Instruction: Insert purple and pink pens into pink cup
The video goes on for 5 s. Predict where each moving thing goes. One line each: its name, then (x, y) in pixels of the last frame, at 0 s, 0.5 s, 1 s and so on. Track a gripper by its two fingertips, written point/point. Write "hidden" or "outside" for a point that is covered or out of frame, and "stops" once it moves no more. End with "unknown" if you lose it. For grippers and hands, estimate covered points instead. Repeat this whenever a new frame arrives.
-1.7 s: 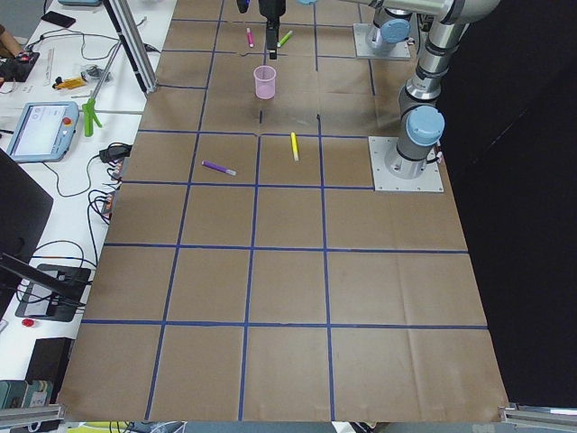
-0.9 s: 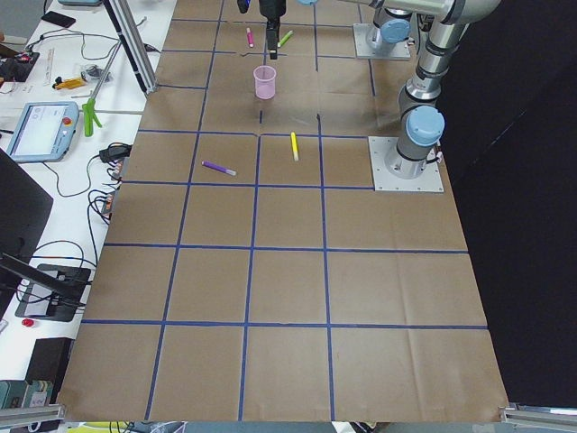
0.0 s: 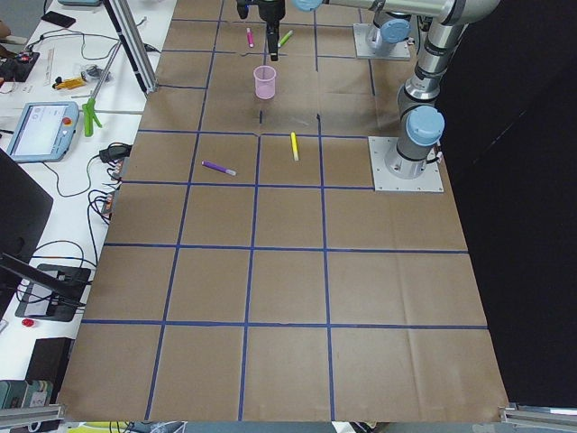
robot's left gripper: (275, 60)/(276, 42) (274, 61)/(276, 43) (267, 67)/(272, 49) (245, 89)/(251, 70) (237, 99)/(243, 80) (222, 115)/(229, 97) (212, 139)/(221, 122) (210, 162)/(220, 144) (209, 169)/(219, 151) stops
robot's right gripper: outside outside outside outside outside outside outside (275, 15)/(257, 14) (266, 22)/(248, 21) (260, 33)/(242, 31) (259, 38)/(242, 37)

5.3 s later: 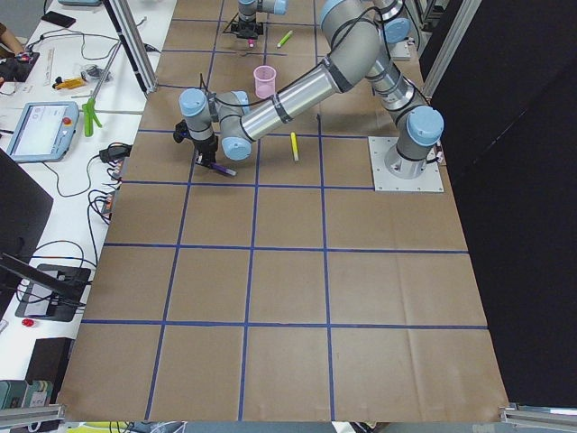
purple pen: (219, 168) (218, 164) (223, 144) (238, 118) (258, 89) (271, 71) (275, 66) (279, 61) (282, 59) (281, 59) (277, 59)
pink pen: (250, 37) (250, 37) (250, 37) hidden hidden hidden hidden (246, 24) (246, 19) (245, 14) hidden
robot's left gripper: (211, 167)/(215, 160) (210, 163)/(212, 160) (213, 147)/(214, 143) (226, 116)/(228, 113) (249, 85)/(251, 81) (261, 73)/(262, 69) (266, 66)/(266, 63) (271, 63)/(271, 59) stops
robot's right gripper: (259, 39)/(241, 37) (258, 39)/(241, 37) (256, 38)/(243, 37) (257, 39)/(245, 38) (255, 38)/(248, 37) (253, 37)/(250, 37) (253, 37)/(250, 37) (251, 30)/(248, 30) (251, 14)/(247, 13) (252, 4)/(249, 3) (258, 0)/outside

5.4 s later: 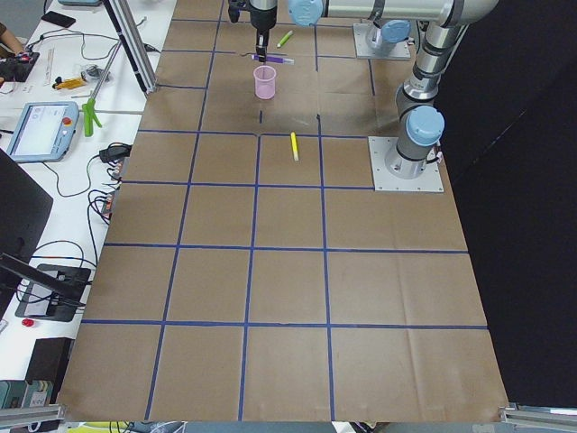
purple pen: (273, 60) (272, 62) (271, 64) (272, 68) (271, 68) (265, 58) (260, 51) (256, 54) (258, 62) (261, 69) (263, 75)
robot's left gripper: (262, 61)/(263, 58) (260, 63)/(262, 59) (262, 64)/(264, 60) (263, 66)/(265, 63) (263, 67)/(265, 63) (258, 53)/(261, 50) (255, 40)/(258, 37) (250, 48)/(253, 45) (251, 56)/(253, 54) (254, 61)/(257, 58) (250, 67)/(260, 56)

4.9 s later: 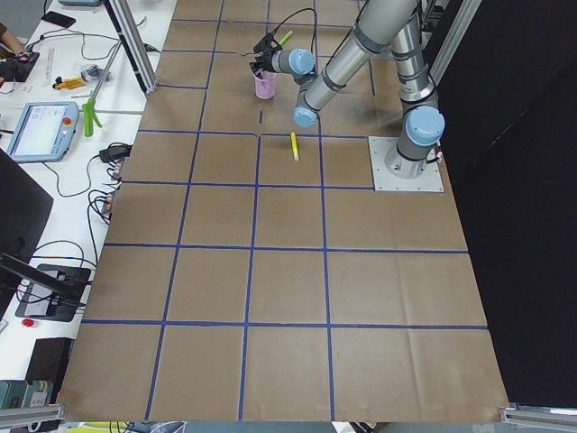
robot's left gripper: (252, 65)/(258, 59) (248, 66)/(262, 51) (243, 53)/(256, 36) (232, 33)/(244, 15) (242, 40)/(250, 22) (270, 56)/(274, 37) stops
robot's right gripper: outside outside outside outside outside (259, 12)/(255, 12) (257, 35)/(253, 34) (253, 54)/(250, 53) (261, 65)/(258, 64) (265, 68)/(261, 67) (268, 70)/(264, 69)

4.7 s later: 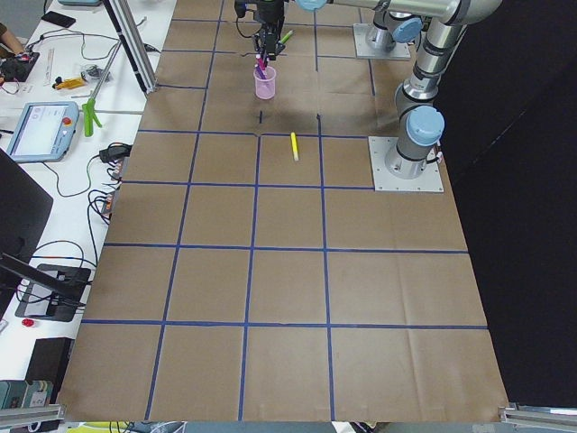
pink pen: (261, 65) (263, 72) (265, 78) stops
robot's right gripper: (265, 68)/(262, 67) (269, 71)/(265, 69) (271, 71)/(262, 68) (272, 63)/(253, 55) (263, 38)/(247, 29) (265, 5)/outside outside outside outside outside outside

